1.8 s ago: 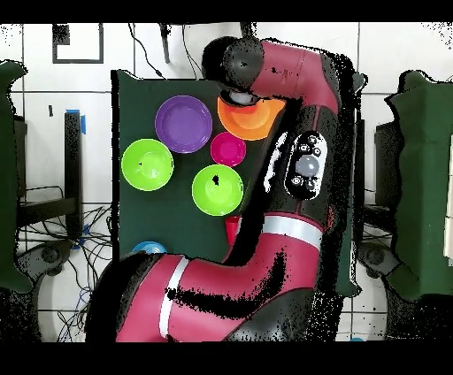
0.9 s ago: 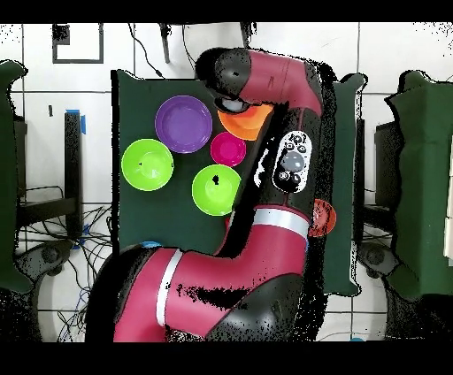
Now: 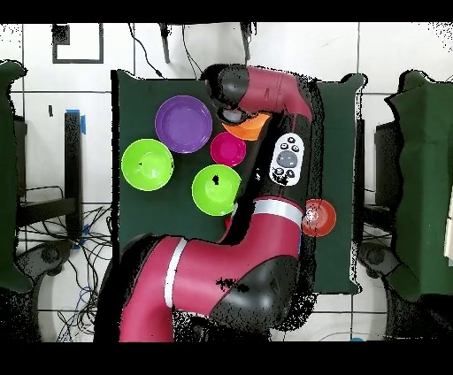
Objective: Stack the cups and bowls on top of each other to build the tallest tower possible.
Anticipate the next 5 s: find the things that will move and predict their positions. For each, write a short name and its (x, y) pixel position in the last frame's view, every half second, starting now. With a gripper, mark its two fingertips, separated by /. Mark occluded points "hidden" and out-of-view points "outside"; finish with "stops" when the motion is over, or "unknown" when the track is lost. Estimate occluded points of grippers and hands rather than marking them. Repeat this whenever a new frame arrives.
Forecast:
gripper: (237, 110)/(250, 113) (237, 111)/(250, 114) (238, 113)/(251, 116) (239, 117)/(252, 120) (249, 113)/(262, 117) (266, 106)/(280, 111) (267, 100)/(280, 105) (263, 102)/(276, 107) (261, 91)/(274, 95) (256, 89)/(269, 94) (258, 89)/(269, 96)

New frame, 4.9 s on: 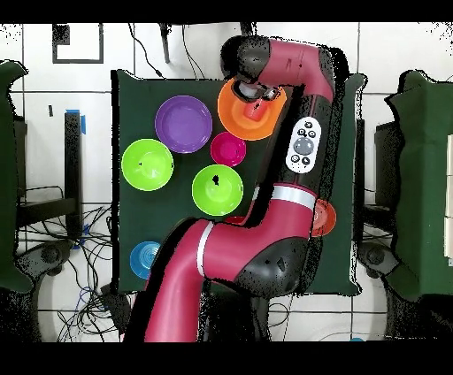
gripper: (257, 89)/(269, 96) (256, 84)/(268, 91) (254, 72)/(266, 80) (258, 66)/(270, 75) (268, 67)/(280, 76) (246, 69)/(259, 75) (231, 79)/(244, 74) (234, 79)/(246, 73) (242, 76)/(255, 69) (246, 76)/(259, 70) (247, 79)/(259, 73)

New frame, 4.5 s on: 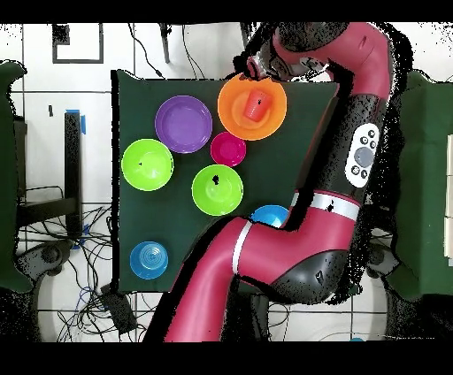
gripper: (246, 76)/(259, 70) (247, 79)/(259, 73) (249, 87)/(261, 81) (247, 96)/(259, 91) (251, 99)/(263, 95) (267, 90)/(279, 87) (273, 80)/(285, 77) (262, 75)/(274, 71) (258, 77)/(270, 74) (255, 84)/(266, 81) (253, 89)/(264, 87)

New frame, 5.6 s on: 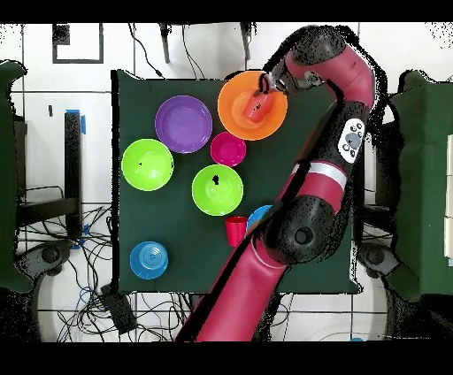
gripper: (257, 94)/(268, 91) (259, 96)/(270, 93) (246, 96)/(257, 92) (220, 97)/(231, 92) (219, 99)/(230, 93) (253, 97)/(264, 91) (264, 94)/(276, 89) (251, 99)/(263, 93) (286, 107)/(300, 110) (316, 137)/(325, 145) (289, 142)/(297, 152)

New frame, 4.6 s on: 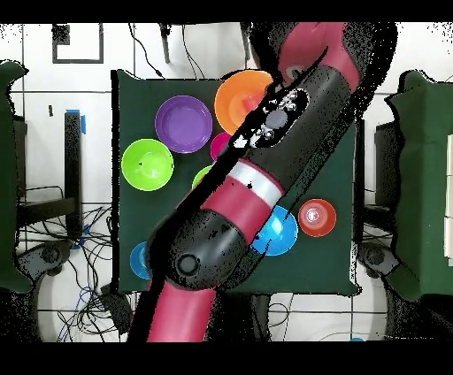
gripper: (316, 138)/(325, 147) (286, 142)/(294, 151) (261, 135)/(269, 144) (256, 144)/(263, 152) (246, 154)/(252, 162) (242, 157)/(248, 165) (240, 154)/(246, 162) (234, 155)/(239, 163) (237, 147)/(243, 156) (252, 138)/(258, 147) (258, 138)/(264, 146)

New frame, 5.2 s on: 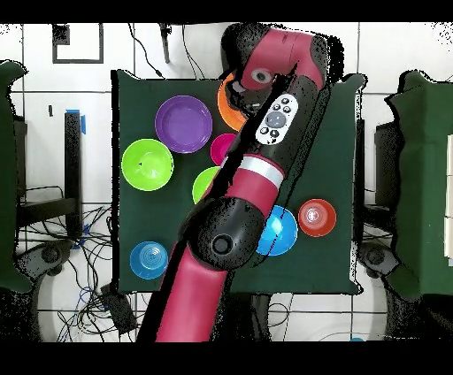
gripper: (257, 132)/(263, 141) (252, 121)/(258, 130) (249, 118)/(256, 127) (247, 116)/(253, 124) (252, 112)/(258, 121) (258, 108)/(263, 118) (257, 105)/(262, 114) (254, 102)/(259, 111) (254, 99)/(258, 108) (253, 94)/(258, 104) (253, 94)/(258, 104)

